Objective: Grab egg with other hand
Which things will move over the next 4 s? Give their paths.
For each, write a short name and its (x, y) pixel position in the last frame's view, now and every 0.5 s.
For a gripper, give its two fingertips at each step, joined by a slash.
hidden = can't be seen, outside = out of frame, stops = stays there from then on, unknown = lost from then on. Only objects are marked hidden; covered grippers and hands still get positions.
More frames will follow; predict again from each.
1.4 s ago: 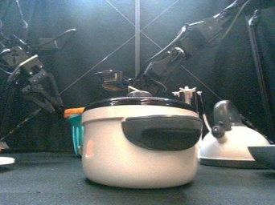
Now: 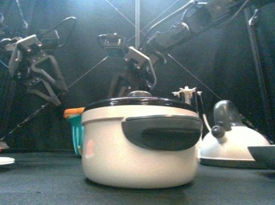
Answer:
brown egg: hidden hidden (103, 96) (98, 89) (90, 87) (90, 91) (88, 91) (85, 91) (83, 92)
robot's left gripper: (59, 102)/(65, 90) (63, 100)/(70, 81) (68, 95)/(80, 70) (72, 100)/(85, 75) (79, 99)/(93, 74) (83, 101)/(96, 80) (80, 102)/(93, 81) (77, 101)/(89, 80) (77, 101)/(89, 80)
robot's right gripper: (105, 107)/(112, 113) (98, 93)/(105, 102) (96, 90)/(101, 97) (90, 82)/(96, 88) (82, 81)/(88, 86) (82, 84)/(88, 89) (80, 87)/(87, 92) (83, 94)/(90, 97) (81, 91)/(88, 94)

